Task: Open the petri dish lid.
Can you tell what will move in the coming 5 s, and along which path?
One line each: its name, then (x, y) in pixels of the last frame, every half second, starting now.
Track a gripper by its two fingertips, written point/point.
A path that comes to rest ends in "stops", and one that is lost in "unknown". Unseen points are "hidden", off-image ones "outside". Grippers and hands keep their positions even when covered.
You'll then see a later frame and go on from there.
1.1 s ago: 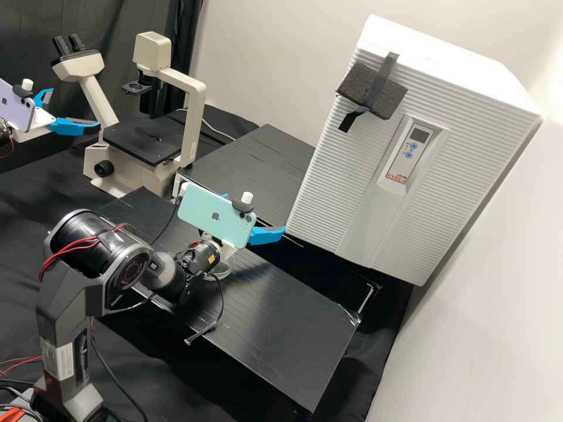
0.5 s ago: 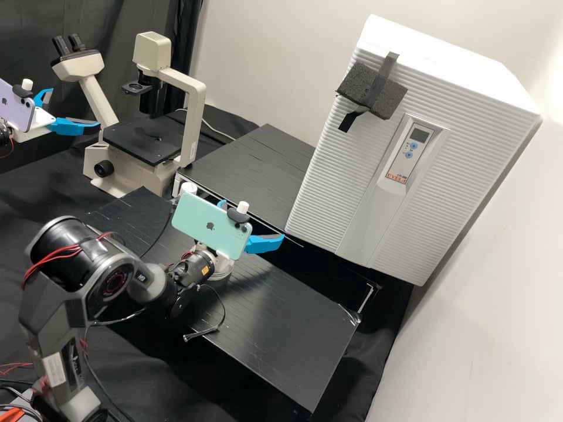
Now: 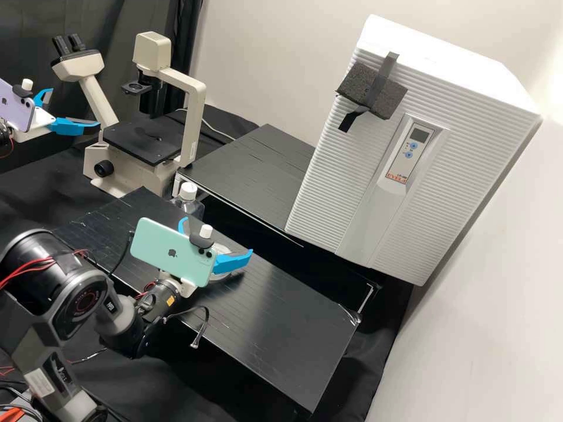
robot's right gripper: (249, 256)/(184, 223) (244, 263)/(177, 231) (253, 272)/(187, 235) (249, 265)/(182, 231) (247, 266)/(180, 235) (248, 266)/(181, 236) (243, 266)/(175, 238) (243, 266)/(175, 237) (237, 259)/(182, 237) stops

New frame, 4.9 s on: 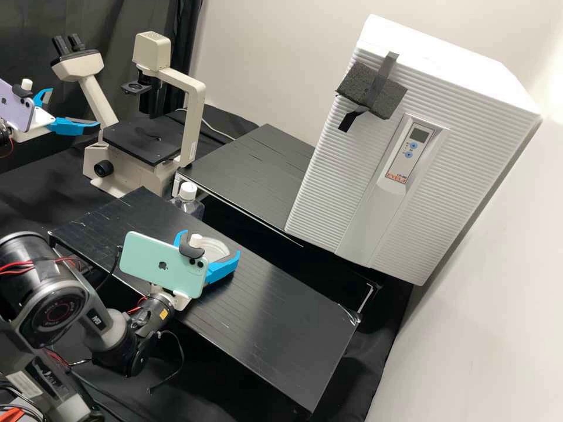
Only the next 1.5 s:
clear petri dish lid: (208, 255) (216, 255) (245, 268) (262, 295)
robot's right gripper: (238, 260)/(183, 236) (243, 261)/(188, 234) (275, 289)/(228, 247) (288, 320)/(237, 266)

